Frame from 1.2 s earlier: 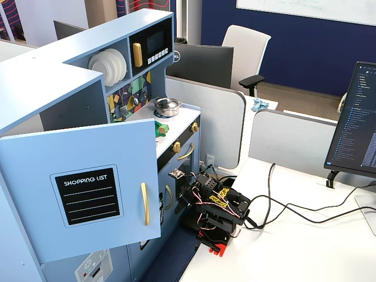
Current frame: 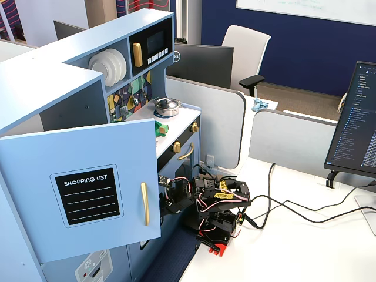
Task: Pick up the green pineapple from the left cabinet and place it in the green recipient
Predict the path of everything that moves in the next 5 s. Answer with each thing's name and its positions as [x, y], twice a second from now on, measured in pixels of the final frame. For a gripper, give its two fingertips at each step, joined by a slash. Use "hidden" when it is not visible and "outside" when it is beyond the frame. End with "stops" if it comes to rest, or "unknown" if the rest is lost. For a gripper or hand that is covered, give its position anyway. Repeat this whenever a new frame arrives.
green toy pineapple: hidden hidden hidden hidden hidden hidden hidden hidden [156, 133] [140, 126] [120, 117]
black robot gripper: [149, 217]/[148, 220] [132, 204]/[132, 211] [114, 195]/[116, 209] [102, 194]/[104, 212] [94, 194]/[97, 212] [90, 194]/[93, 209] [95, 195]/[96, 208] [126, 184]/[127, 197] [150, 136]/[146, 149] [139, 123]/[134, 134] [119, 116]/[113, 125]

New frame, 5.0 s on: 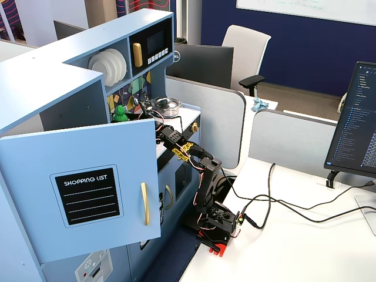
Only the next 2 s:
black robot gripper: [119, 116]/[113, 125] [132, 123]/[124, 133] [157, 160]/[153, 167] [171, 202]/[169, 204] [176, 213]/[175, 214]

